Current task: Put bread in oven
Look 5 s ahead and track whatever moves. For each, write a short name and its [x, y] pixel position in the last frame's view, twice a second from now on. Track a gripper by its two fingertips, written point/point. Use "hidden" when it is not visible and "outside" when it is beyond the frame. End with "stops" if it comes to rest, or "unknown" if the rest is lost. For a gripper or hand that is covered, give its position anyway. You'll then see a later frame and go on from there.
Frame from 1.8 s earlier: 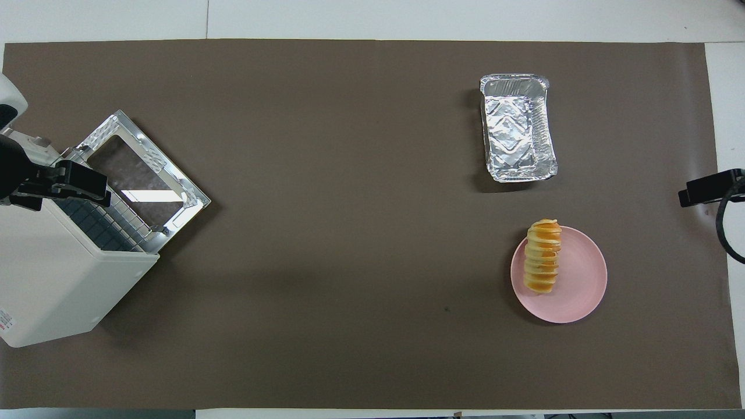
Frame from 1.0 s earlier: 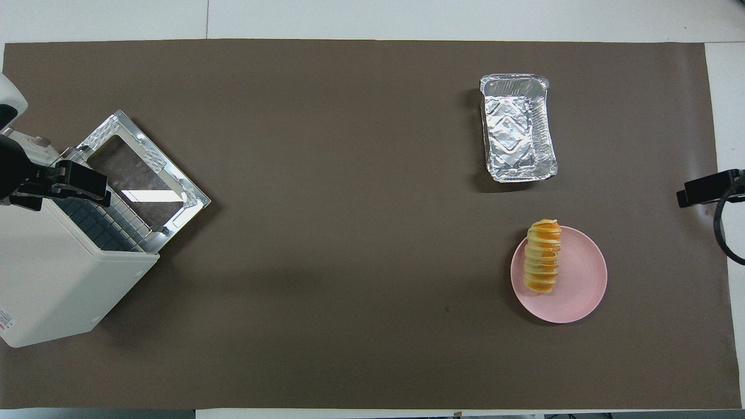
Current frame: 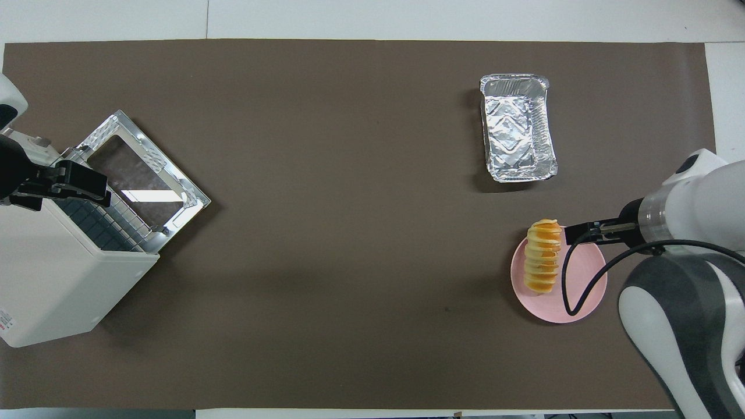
ridged golden bread roll: [542, 256] [542, 256] [542, 256] [542, 256] [543, 248] [547, 216] [547, 165] [534, 132] [520, 126] [516, 128] [510, 132]
robot's right gripper: [623, 232]/[570, 237] [585, 240]/[539, 244] [564, 240]/[523, 244] [556, 239]/[526, 242] [544, 235]/[537, 236] [552, 202]/[546, 203] [549, 149]/[543, 150] [532, 112]/[526, 112] [526, 108]/[521, 108] [518, 110]/[513, 111] [522, 115]/[501, 116]

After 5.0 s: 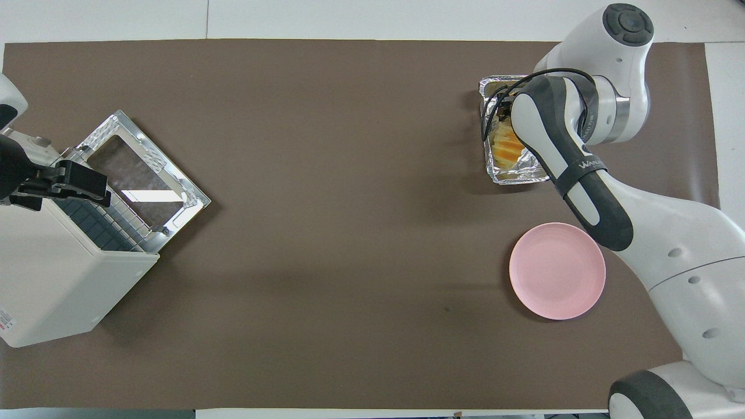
ridged golden bread roll: [510, 132] [511, 129] [511, 129] [511, 129] [513, 130] [514, 130] [492, 127] [418, 135] [347, 165] [336, 183] [336, 186]
aluminium foil tray: [518, 129] [518, 129] [518, 129] [518, 129] [520, 130] [521, 130] [496, 126] [418, 134] [346, 164] [335, 183] [334, 188]
robot's right gripper: [522, 115]/[501, 116] [541, 109]/[501, 111] [570, 99]/[529, 104] [568, 111]/[530, 116] [549, 116]/[536, 118] [541, 116]/[540, 116] [535, 111]/[534, 111] [442, 125]/[441, 125] [375, 151]/[375, 151] [369, 172]/[368, 172] [373, 174]/[354, 173]

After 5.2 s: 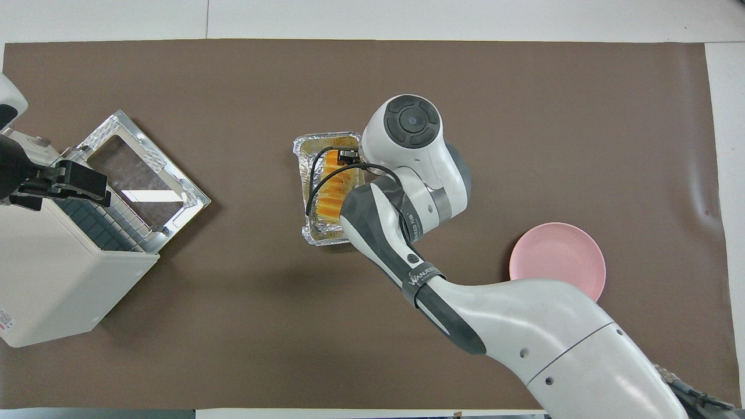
robot's left gripper: [102, 198]/[37, 202] [102, 198]/[37, 202] [102, 191]/[36, 196] [99, 180]/[33, 185] [173, 154]/[111, 160] [291, 132]/[241, 132] [360, 152]/[314, 155] [377, 164]/[335, 166] [389, 177]/[349, 179] [379, 188]/[358, 189] [356, 185]/[356, 185]
robot's right gripper: [387, 166]/[354, 163] [483, 117]/[437, 103] [636, 100]/[585, 96] [729, 148]/[669, 152] [725, 173]/[664, 179] [737, 177]/[673, 183] outside/[686, 194] stops

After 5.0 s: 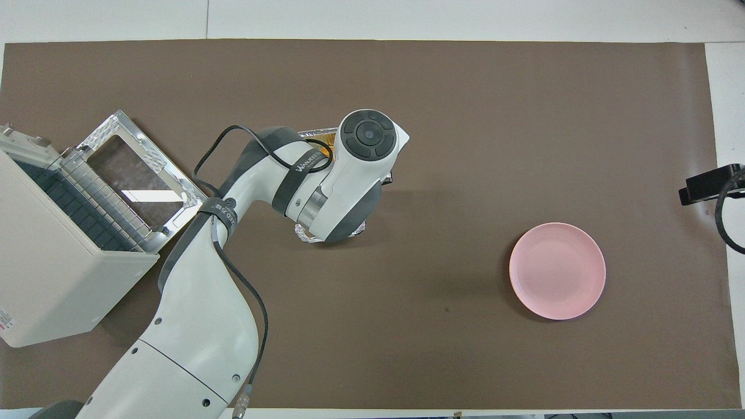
ridged golden bread roll: [328, 182] [246, 138] [156, 147] [111, 171] [93, 190] [82, 204] stops
aluminium foil tray: [325, 185] [241, 142] [149, 152] [102, 177] [86, 194] [77, 206] stops
robot's left gripper: [356, 185]/[356, 185] [273, 119]/[272, 119] [164, 118]/[163, 118] [128, 148]/[127, 148] [113, 164]/[112, 164] [99, 176]/[98, 176] [96, 191]/[96, 191] [105, 187]/[87, 196] [124, 156]/[74, 176] [110, 120]/[54, 140] [77, 175]/[10, 175]

